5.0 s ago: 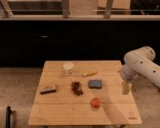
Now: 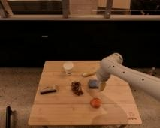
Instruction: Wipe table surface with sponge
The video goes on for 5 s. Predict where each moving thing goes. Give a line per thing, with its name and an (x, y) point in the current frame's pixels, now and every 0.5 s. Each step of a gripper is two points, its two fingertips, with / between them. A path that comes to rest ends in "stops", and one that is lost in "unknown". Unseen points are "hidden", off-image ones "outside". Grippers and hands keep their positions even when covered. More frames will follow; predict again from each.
robot's right gripper: (99, 89)/(94, 73) (98, 88)/(93, 73) (97, 88)/(92, 73) (98, 87)/(93, 73) (97, 87)/(92, 73) (96, 87)/(91, 73) (97, 87)/(92, 73) (97, 88)/(92, 74) (95, 89)/(92, 75) (95, 89)/(94, 75) (95, 88)/(94, 76)

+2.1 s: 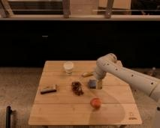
blue sponge: (95, 84) (95, 84) (95, 84) (95, 84) (95, 84) (95, 84) (95, 84) (96, 84) (97, 84) (99, 82) (100, 80)
robot's right gripper: (96, 87)/(91, 73) (96, 87)/(91, 73) (97, 87)/(91, 73) (97, 88)/(92, 74) (95, 89)/(93, 75) (95, 89)/(94, 75) (95, 87)/(94, 77) (96, 83)/(95, 81) (98, 81)/(97, 81) (99, 81)/(98, 80) (100, 78)/(100, 77)

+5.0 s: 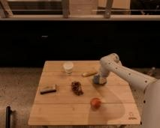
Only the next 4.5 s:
blue sponge: (100, 80) (98, 83) (95, 87) (99, 87) (100, 83) (97, 81) (92, 84) (96, 87) (99, 89) (100, 85)
robot's right gripper: (100, 78)/(100, 77) (94, 78)/(94, 78) (94, 84)/(94, 83) (99, 85)/(99, 84) (101, 81)/(101, 80) (97, 78)/(97, 77) (91, 82)/(91, 81) (94, 87)/(94, 86) (99, 87)/(99, 86) (100, 83)/(99, 82)

